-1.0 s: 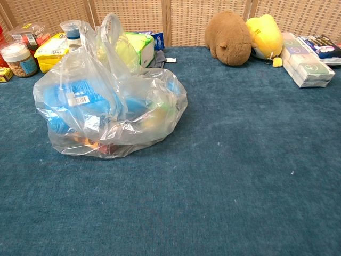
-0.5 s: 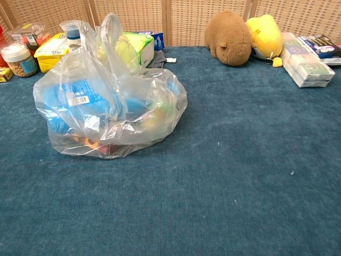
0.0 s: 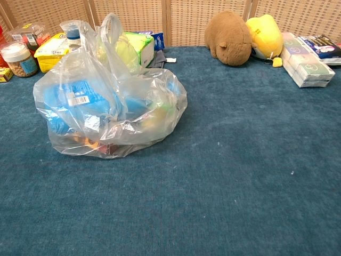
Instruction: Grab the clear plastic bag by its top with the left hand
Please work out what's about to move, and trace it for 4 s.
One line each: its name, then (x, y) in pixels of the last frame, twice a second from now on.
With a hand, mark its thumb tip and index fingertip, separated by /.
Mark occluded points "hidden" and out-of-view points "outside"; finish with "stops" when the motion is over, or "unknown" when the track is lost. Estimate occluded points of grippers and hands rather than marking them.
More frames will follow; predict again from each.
clear plastic bag of groceries: (108, 100) (108, 100) (108, 100) (108, 100) (109, 100) (109, 97) (103, 84) (103, 67) (108, 55)
left robot hand: outside outside (25, 13)/(63, 48) (82, 4)/(111, 44) (107, 0)/(139, 35) (107, 0)/(156, 13) outside outside outside

